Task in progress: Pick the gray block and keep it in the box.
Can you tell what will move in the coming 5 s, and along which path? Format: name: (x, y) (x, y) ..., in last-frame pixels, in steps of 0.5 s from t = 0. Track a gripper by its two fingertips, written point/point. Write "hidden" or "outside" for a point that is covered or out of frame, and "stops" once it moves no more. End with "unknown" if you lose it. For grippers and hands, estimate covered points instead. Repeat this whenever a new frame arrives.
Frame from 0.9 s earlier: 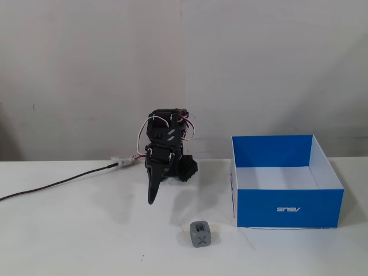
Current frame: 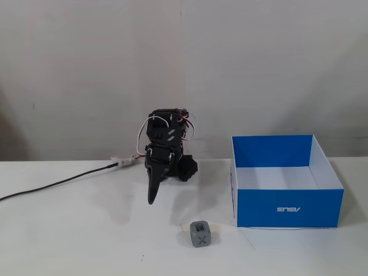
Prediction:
gray block: (201, 234) (201, 234) (201, 234) (201, 234) (201, 234) (200, 232) (195, 215) (216, 154) (244, 121) (251, 150) (256, 168)
gripper: (155, 208)/(155, 208) (157, 188)/(157, 188) (168, 153)/(168, 153) (186, 186)/(184, 188) (202, 211)/(204, 221) (197, 230)/(199, 244) (189, 228)/(188, 234) (212, 142)/(213, 139) (249, 117)/(253, 110) (228, 138)/(231, 132) (172, 165)/(172, 165)

